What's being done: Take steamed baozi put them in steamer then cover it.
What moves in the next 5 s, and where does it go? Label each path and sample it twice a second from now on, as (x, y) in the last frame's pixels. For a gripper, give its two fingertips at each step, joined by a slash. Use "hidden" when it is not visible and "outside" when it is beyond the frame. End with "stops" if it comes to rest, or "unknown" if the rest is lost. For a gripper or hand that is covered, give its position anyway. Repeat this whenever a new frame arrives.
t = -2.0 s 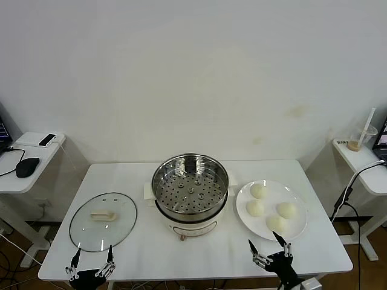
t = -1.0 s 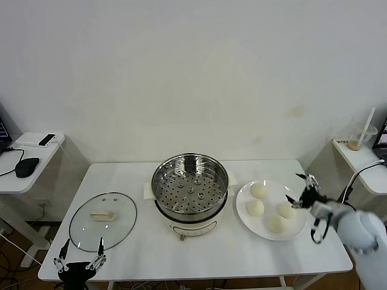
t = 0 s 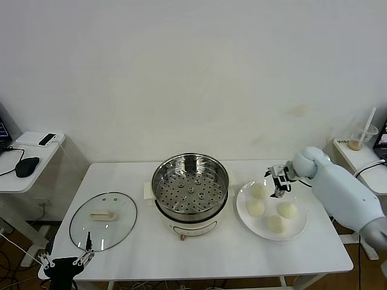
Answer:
white steamed baozi: (259, 191) (259, 191) (259, 191) (259, 190) (262, 173) (235, 146) (199, 154) (187, 167) (186, 170) stops
robot's left gripper: (55, 235)/(89, 233) (54, 235)/(88, 232) (53, 235)/(87, 232) (53, 235)/(87, 232) (56, 236)/(90, 234) (59, 235)/(93, 233) (52, 231)/(86, 229) (46, 231)/(80, 228) (45, 230)/(80, 227) (43, 228)/(78, 226) (47, 221)/(82, 219)
robot's right gripper: (265, 178)/(270, 197) (261, 181)/(265, 199) (259, 184)/(263, 199) (261, 184)/(264, 197) (261, 164)/(264, 178) (232, 135)/(237, 150) (190, 149)/(200, 161) (181, 164)/(194, 172) (180, 167)/(194, 173) (184, 155)/(202, 167) (228, 144)/(240, 164)

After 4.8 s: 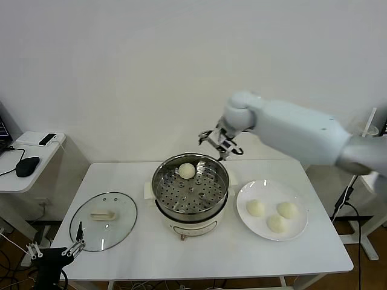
white steamed baozi: (256, 208) (256, 208) (256, 208) (256, 208) (256, 208) (255, 207) (249, 194) (239, 174) (229, 155) (180, 169) (169, 184)
robot's left gripper: (45, 224)/(81, 222) (48, 218)/(83, 217) (44, 217)/(79, 216) (38, 217)/(75, 216) (36, 218)/(73, 216) (35, 218)/(72, 217) (35, 217)/(72, 216) (40, 215)/(76, 214) (40, 213)/(76, 212) (35, 214)/(72, 212) (32, 214)/(69, 212)
robot's right gripper: (206, 144)/(221, 161) (256, 158)/(265, 180) (268, 184)/(274, 206) (261, 196)/(266, 216) (255, 198)/(260, 218) (254, 200)/(258, 216) (258, 196)/(261, 211) (262, 168)/(265, 184) (225, 148)/(227, 166) (179, 163)/(181, 181) (170, 176)/(171, 193)

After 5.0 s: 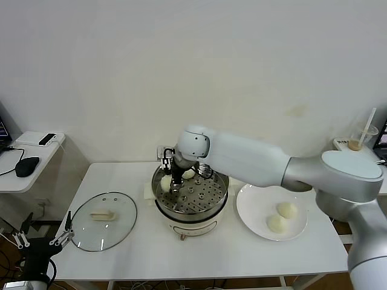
white steamed baozi: (277, 224) (277, 224) (277, 224) (277, 224) (277, 224) (277, 224) (277, 224) (278, 222) (278, 213) (263, 187) (228, 160)
robot's left gripper: (32, 214)/(69, 212) (32, 213)/(69, 211) (32, 211)/(69, 210) (41, 209)/(77, 208) (45, 211)/(80, 210) (43, 213)/(78, 213) (42, 215)/(77, 213) (42, 215)/(77, 214) (42, 214)/(77, 213) (42, 211)/(77, 211) (35, 212)/(71, 211)
robot's right gripper: (170, 176)/(171, 193) (172, 179)/(173, 195) (179, 167)/(183, 188) (231, 161)/(239, 183) (274, 192)/(283, 214) (282, 211)/(291, 234) (275, 214)/(282, 235) (275, 216)/(280, 233) (276, 211)/(281, 225) (265, 178)/(270, 193) (224, 152)/(230, 167)

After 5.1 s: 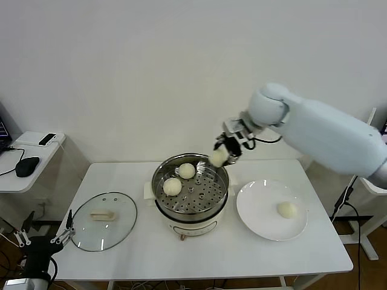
white steamed baozi: (218, 158) (198, 179) (192, 203) stops
white steamed baozi: (287, 210) (287, 210) (287, 210) (287, 210) (287, 210) (287, 210) (287, 210) (287, 210) (287, 210) (287, 209) (277, 197)
robot's left gripper: (33, 212)/(70, 210) (28, 212)/(66, 210) (27, 213)/(65, 209) (27, 212)/(65, 209) (28, 209)/(66, 207) (38, 204)/(74, 203) (45, 204)/(80, 204) (45, 208)/(80, 208) stops
robot's right gripper: (214, 152)/(221, 167) (185, 182)/(197, 194) (186, 200)/(200, 209) (182, 195)/(202, 207) (190, 166)/(208, 183) (239, 155)/(251, 177) (283, 180)/(290, 203) (299, 196)/(304, 218) (292, 199)/(295, 219) (288, 202)/(291, 217) (289, 196)/(292, 210)

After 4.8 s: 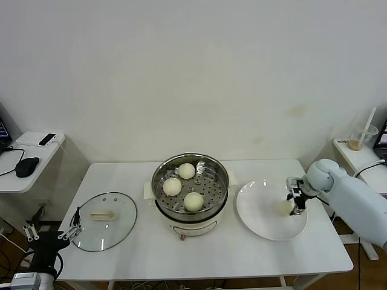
white steamed baozi: (287, 207) (262, 183) (236, 158) (217, 165) (203, 177) stops
robot's left gripper: (42, 208)/(78, 207) (43, 205)/(79, 205) (43, 204)/(78, 204) (41, 205)/(76, 205) (40, 205)/(75, 205) (39, 205)/(74, 205) (42, 204)/(77, 204) (46, 203)/(80, 203) (50, 203)/(83, 205) (64, 198)/(86, 211) (90, 205)/(97, 221)
robot's right gripper: (289, 201)/(291, 215) (284, 176)/(286, 191) (243, 146)/(245, 162) (208, 159)/(211, 175) (206, 170)/(207, 185) (204, 171)/(205, 187) (208, 157)/(207, 178) (222, 148)/(214, 170) (250, 145)/(230, 162) (300, 181)/(275, 187) (320, 207)/(293, 209)

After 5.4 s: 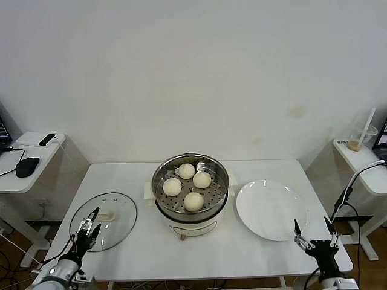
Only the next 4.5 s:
glass lid with cream handle: (103, 222) (103, 222) (103, 222) (104, 221) (104, 219) (98, 219) (87, 219) (77, 219) (91, 208) (113, 196)
robot's left gripper: (98, 208)/(100, 224) (102, 200)/(103, 216) (101, 196)/(102, 211) (100, 195)/(102, 209) (101, 201)/(102, 207) (101, 205)/(102, 206) (95, 202)/(95, 203) (76, 197)/(77, 198) (67, 183)/(69, 184) (106, 170)/(107, 172)
robot's right gripper: (324, 217)/(296, 219) (324, 225)/(296, 226) (328, 229)/(299, 230) (327, 229)/(298, 231) (325, 230)/(297, 232) (323, 231)/(295, 233) (317, 228)/(289, 231) (306, 223)/(280, 228) (297, 222)/(272, 229) (291, 223)/(267, 230)

